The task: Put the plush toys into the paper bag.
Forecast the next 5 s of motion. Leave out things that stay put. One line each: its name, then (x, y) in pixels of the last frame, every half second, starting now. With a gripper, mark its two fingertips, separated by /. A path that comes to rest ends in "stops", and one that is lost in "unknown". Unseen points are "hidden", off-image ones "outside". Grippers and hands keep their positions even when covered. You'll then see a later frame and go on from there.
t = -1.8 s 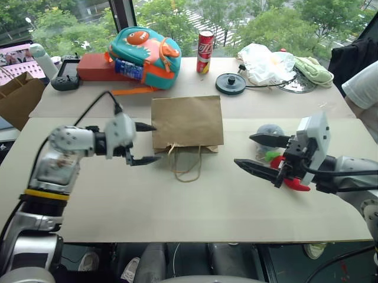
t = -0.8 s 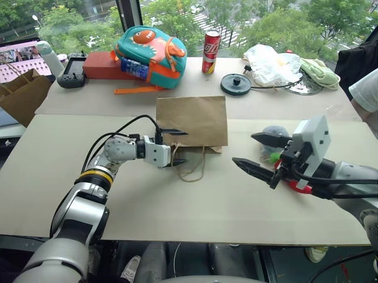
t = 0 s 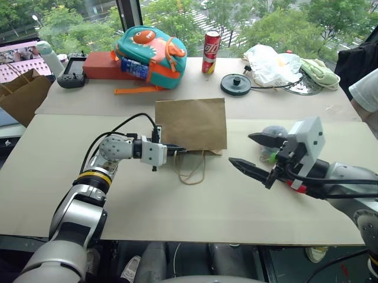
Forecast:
brown paper bag: (191, 126) (191, 123) (192, 122) (194, 122) (193, 121) (192, 119) (192, 119) (193, 119) (193, 119) stops
grey plush ball: (275, 139) (274, 139) (272, 138) (270, 138) (270, 138) (270, 138) (270, 138) (272, 137) (275, 136) (278, 119) (236, 124)
left gripper: (187, 150)/(186, 152) (186, 132)/(185, 134) (188, 122)/(188, 124) (192, 119)/(192, 121) (189, 97)/(189, 99) (188, 92)/(188, 94) (186, 97)/(186, 100) (186, 99)/(186, 102) (187, 99)/(187, 101) (187, 95)/(187, 98) (188, 90)/(188, 92)
right gripper: (247, 136)/(228, 159) (235, 143)/(217, 163) (215, 148)/(206, 157) (201, 136)/(199, 138) (197, 145)/(195, 149) (197, 147)/(194, 152) (242, 131)/(234, 134) (266, 124)/(255, 130) (275, 123)/(263, 134) (281, 110)/(270, 121) (242, 117)/(229, 126)

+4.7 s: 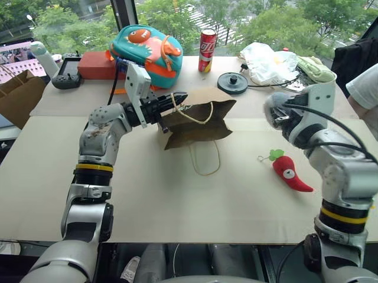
grey plush ball: (279, 108) (207, 134) (196, 124) (187, 118) stops
red chili plush toy: (289, 172) hidden (289, 172) (292, 174) (288, 171) (288, 170) (244, 143) (206, 127) (194, 128) (194, 131) (194, 131)
left gripper: (187, 93)/(187, 96) (189, 88)/(189, 90) (192, 89)/(192, 91) (194, 91)/(194, 93) (193, 91)/(193, 94) (193, 91)/(193, 94) (192, 91)/(192, 94) (195, 92)/(195, 94) stops
right gripper: (282, 101)/(272, 111) (215, 127)/(201, 136) (208, 116)/(196, 123) (235, 111)/(213, 119) (282, 145)/(262, 160) (283, 157)/(278, 169) (245, 137)/(234, 143) (207, 121)/(201, 130) (197, 113)/(186, 127) (221, 108)/(210, 125) (215, 127)/(205, 142)

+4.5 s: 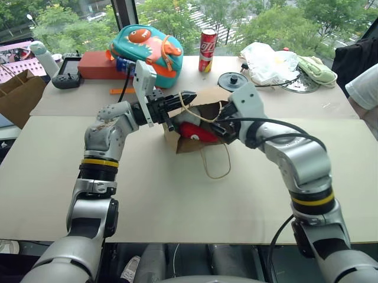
brown paper bag: (203, 119) (203, 119) (203, 119) (203, 119) (203, 117) (210, 123) (214, 133) stops
grey plush ball: (187, 119) (187, 119) (187, 119) (188, 119) (189, 117) hidden hidden hidden (213, 140) stops
red chili plush toy: (194, 131) (194, 131) (194, 131) (195, 130) (197, 128) (216, 109) (217, 119) (219, 122) (223, 129) stops
left gripper: (197, 93)/(197, 95) (197, 92)/(197, 95) (197, 92)/(197, 94) (197, 92)/(197, 94) (197, 92)/(197, 94) (195, 89)/(195, 91) (201, 106)/(201, 108) (197, 100)/(200, 104) (182, 86)/(193, 91) (174, 126)/(186, 141) (184, 134)/(194, 154)
right gripper: (221, 108)/(210, 125) (215, 127)/(205, 142) (209, 145)/(200, 159) (204, 153)/(199, 160) (203, 150)/(201, 152) (197, 121)/(195, 123) (205, 131)/(203, 133) (223, 118)/(214, 126) (250, 84)/(223, 104) (228, 153)/(224, 160) (222, 140)/(220, 142)

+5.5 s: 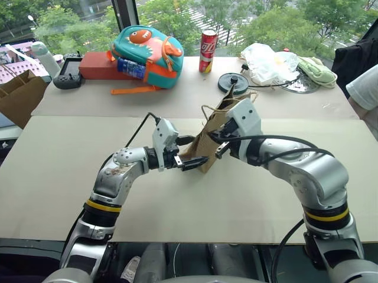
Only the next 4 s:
brown paper bag: (217, 131) (218, 130) (221, 132) (220, 130) (212, 133) (193, 156) (190, 182) (189, 189) (189, 188)
left gripper: (196, 139)/(209, 158) (196, 136)/(211, 153) (201, 144)/(203, 146) (200, 140)/(201, 142) (189, 140)/(190, 142) (162, 155)/(163, 157) (159, 170)/(159, 181) (156, 164)/(155, 189) (152, 159)/(149, 186)
right gripper: (210, 132)/(208, 134) (209, 131)/(207, 133) (209, 131)/(207, 133) (215, 133)/(213, 135) (238, 142)/(236, 144) (254, 156)/(253, 158) (259, 157)/(258, 159) stops

